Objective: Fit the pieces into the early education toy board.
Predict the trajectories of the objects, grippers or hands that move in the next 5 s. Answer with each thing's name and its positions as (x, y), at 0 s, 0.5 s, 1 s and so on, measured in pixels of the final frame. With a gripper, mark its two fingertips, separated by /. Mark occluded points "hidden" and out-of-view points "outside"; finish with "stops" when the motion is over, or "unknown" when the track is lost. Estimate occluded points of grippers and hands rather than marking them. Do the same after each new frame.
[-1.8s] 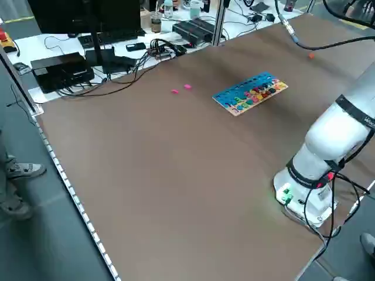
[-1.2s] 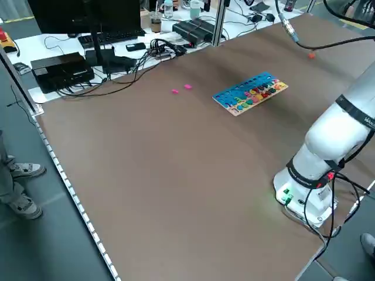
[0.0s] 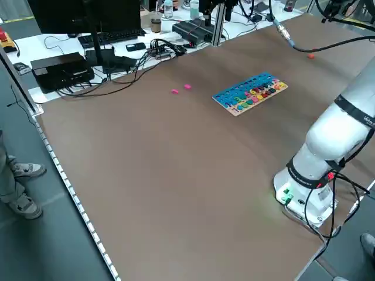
blue wooden puzzle board: (251, 93) (251, 93) (251, 93) (251, 93) (251, 93) (251, 93) (252, 93) (253, 92) (254, 92) (256, 91) (260, 88)
left gripper: (207, 25)/(228, 20) (211, 38)/(220, 36) (213, 53)/(216, 52) (214, 69)/(216, 68) (215, 83)/(217, 82) (217, 97)/(218, 96) (219, 102)/(220, 100) (221, 104)/(223, 102) (223, 106)/(225, 104) (227, 105)/(229, 103) (232, 102)/(234, 101)
right gripper: (323, 23)/(330, 22) (316, 32)/(323, 31) (311, 40)/(318, 38) (309, 45)/(317, 43) (309, 49)/(316, 47) (308, 53)/(315, 51) (308, 55)/(315, 53) stops

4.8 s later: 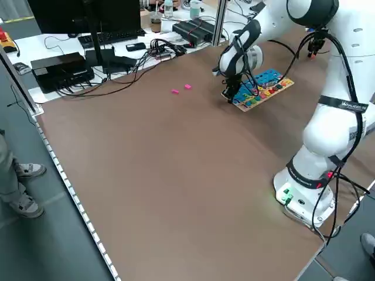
blue wooden puzzle board: (258, 90) (264, 87) (268, 84) (272, 82) (275, 81) (276, 80) (278, 78) stops
small orange piece: (312, 56) (312, 56) (312, 56) (312, 56) (312, 54) (313, 47) hidden hidden (298, 53) (297, 56) (295, 61)
left gripper: (230, 104)/(231, 102) (236, 101)/(238, 100) (242, 98)/(244, 97) (246, 97)/(248, 96) (250, 95)/(252, 94) (252, 93)/(254, 92) (253, 92)/(255, 91) (254, 91)/(255, 89) (247, 83)/(250, 82) (229, 77)/(234, 75) (205, 73)/(213, 70)
right gripper: (309, 57)/(315, 55) (309, 57)/(315, 55) (309, 57)/(315, 55) (310, 57)/(315, 55) (310, 56)/(315, 54) (310, 49)/(315, 46) (309, 45)/(313, 43) (307, 45)/(311, 43) (300, 51)/(304, 48) (295, 57)/(299, 55) (293, 62)/(298, 60)

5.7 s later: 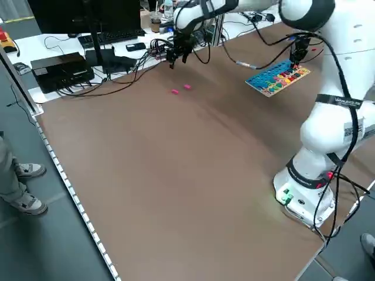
left gripper: (172, 68)/(184, 63) (169, 80)/(180, 73) (168, 89)/(177, 83) (171, 91)/(178, 85) (172, 93)/(178, 87) (173, 94)/(178, 88) stops

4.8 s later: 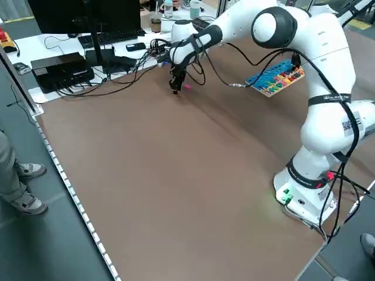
small pink bar piece: (175, 91) (175, 91) (175, 91) (175, 91) (175, 91) (175, 91) (180, 83) (189, 68) (200, 58) (224, 63) (247, 68)
left gripper: (175, 94)/(177, 90) (175, 94)/(177, 90) (175, 94)/(177, 90) (175, 94)/(177, 90) (176, 94)/(177, 90) (176, 94)/(178, 90) (181, 85)/(183, 82) (190, 71)/(192, 67) (201, 60)/(203, 57) (224, 65)/(226, 62) (247, 70)/(249, 67)

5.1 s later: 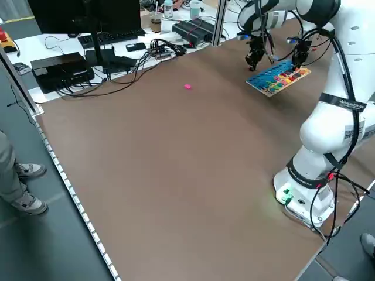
small pink bar piece: (251, 69) (259, 75) (263, 79) (261, 81) (261, 83) (261, 86) stops
left gripper: (251, 71)/(254, 68) (259, 77)/(261, 74) (263, 81)/(265, 78) (261, 83)/(264, 79) (261, 85)/(264, 82) (261, 88)/(264, 84) (262, 88)/(264, 85) stops
right gripper: (294, 71)/(298, 68) (294, 70)/(299, 68) (293, 70)/(299, 67) (293, 67)/(300, 65) (296, 61)/(302, 59) (298, 55)/(304, 53) (302, 51)/(308, 48) (306, 46)/(313, 44) (309, 45)/(315, 43) stops

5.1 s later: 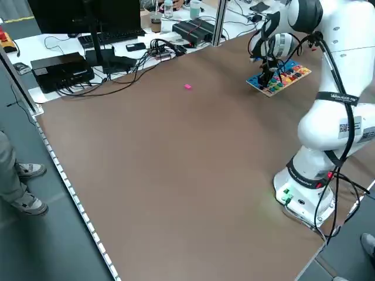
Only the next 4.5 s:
left gripper: (261, 90)/(267, 86) (257, 80)/(264, 76) (239, 70)/(248, 66) (217, 68)/(226, 64) (194, 66)/(204, 62) (181, 69)/(191, 65) (183, 78)/(192, 74) (184, 87)/(192, 83) stops

